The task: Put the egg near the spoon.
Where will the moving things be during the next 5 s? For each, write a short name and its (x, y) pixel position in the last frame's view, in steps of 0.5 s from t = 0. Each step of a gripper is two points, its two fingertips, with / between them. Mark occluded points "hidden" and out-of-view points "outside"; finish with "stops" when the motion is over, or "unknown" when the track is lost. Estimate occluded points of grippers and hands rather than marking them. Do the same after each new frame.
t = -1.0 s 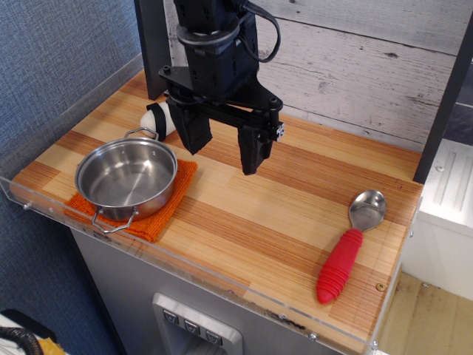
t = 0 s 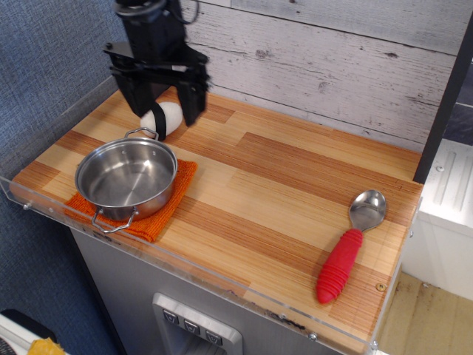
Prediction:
white egg with black band: (161, 121) (161, 121) (161, 121) (157, 118) (154, 115) (163, 95) (173, 75) (240, 150) (268, 206) (270, 220) (269, 237)
black robot gripper: (142, 116)/(190, 125) (123, 93)/(164, 100) (120, 117)/(161, 124) (126, 125)/(159, 131) (132, 134)/(157, 137) (142, 119)/(170, 120) (151, 104)/(183, 104) (215, 177)/(247, 180) (245, 232)/(279, 238) (243, 243)/(284, 252) (235, 247)/(294, 264)

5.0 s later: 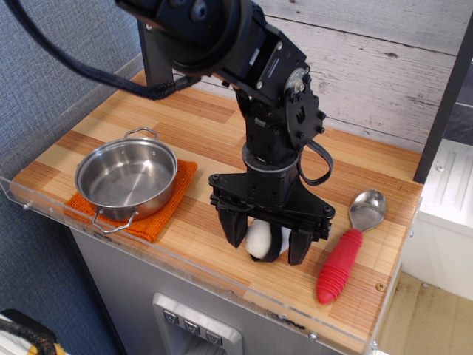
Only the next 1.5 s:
white egg with black band: (269, 237) (262, 229) stops
black robot gripper: (235, 247)/(294, 264) (213, 211)/(276, 231) (180, 137)/(243, 156) (177, 135)/(237, 149)

